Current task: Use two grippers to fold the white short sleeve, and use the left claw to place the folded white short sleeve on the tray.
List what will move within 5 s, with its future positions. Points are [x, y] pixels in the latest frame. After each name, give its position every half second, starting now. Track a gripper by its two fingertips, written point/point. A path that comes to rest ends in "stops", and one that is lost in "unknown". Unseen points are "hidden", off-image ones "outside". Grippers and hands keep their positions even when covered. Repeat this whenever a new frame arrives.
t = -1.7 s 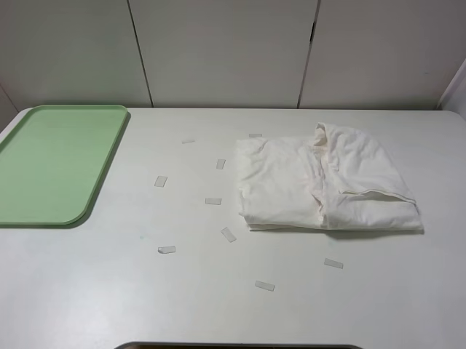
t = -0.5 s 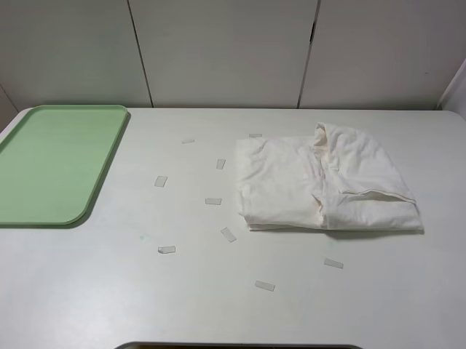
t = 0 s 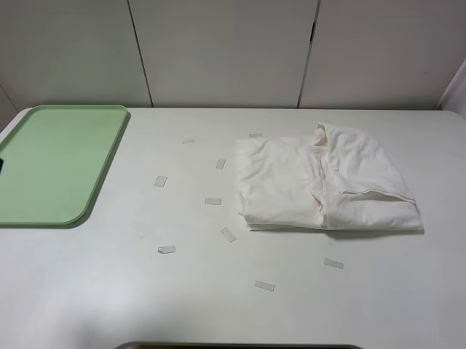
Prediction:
white short-sleeve shirt: [325, 182] [325, 182] [325, 182] [325, 182] [325, 182] [328, 182] [308, 180] [270, 176] [232, 173] [222, 176] [221, 182]
left gripper: outside outside [153, 148]/[202, 145] [210, 168]/[259, 166] [238, 180]/[289, 177] [255, 184]/[280, 183] [244, 176]/[257, 176] [213, 158]/[223, 159] [181, 140]/[189, 142] [188, 143]/[195, 145] [207, 153]/[213, 155]

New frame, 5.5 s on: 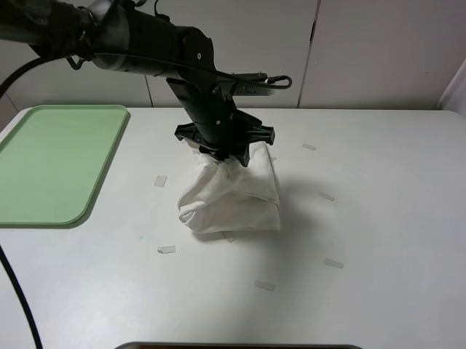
left gripper: [226, 163]/[245, 167] [234, 143]/[274, 145] [233, 127]/[290, 130] [195, 135]/[248, 150] [193, 152]/[236, 174] [216, 168]/[256, 189] [225, 155]/[267, 177] [219, 118]/[269, 134] [200, 118]/[253, 133] [184, 132]/[240, 144] [179, 163]/[235, 165]

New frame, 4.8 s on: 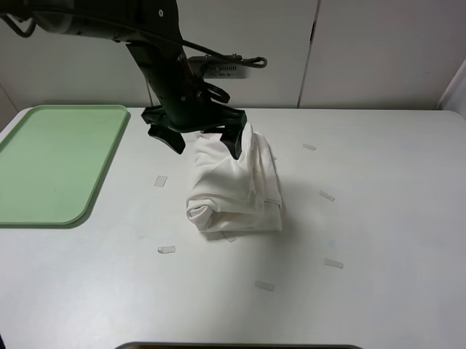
white short-sleeve shirt: [234, 180] [234, 180] [235, 181] [236, 182] [230, 186] [195, 183] [141, 174] [89, 166] [60, 156] [46, 151] [45, 160]
left gripper: [181, 153]/[237, 159] [175, 184]/[231, 178] [186, 201]/[239, 193] [203, 200]/[230, 196] [198, 198]/[217, 197] [164, 185]/[178, 186] [109, 164]/[122, 167] [57, 159]/[70, 161] [24, 155]/[37, 157] [8, 153]/[23, 155] [0, 148]/[37, 153]

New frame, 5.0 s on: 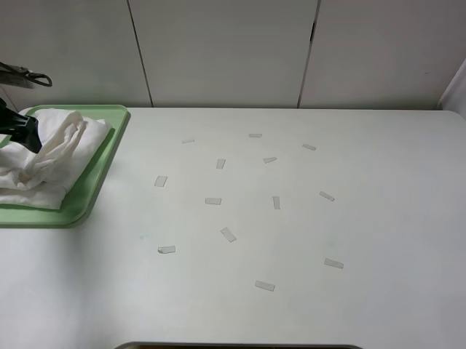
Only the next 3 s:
left gripper: [0, 148]/[37, 153] [0, 146]/[46, 152] [0, 113]/[17, 120] outside outside outside outside

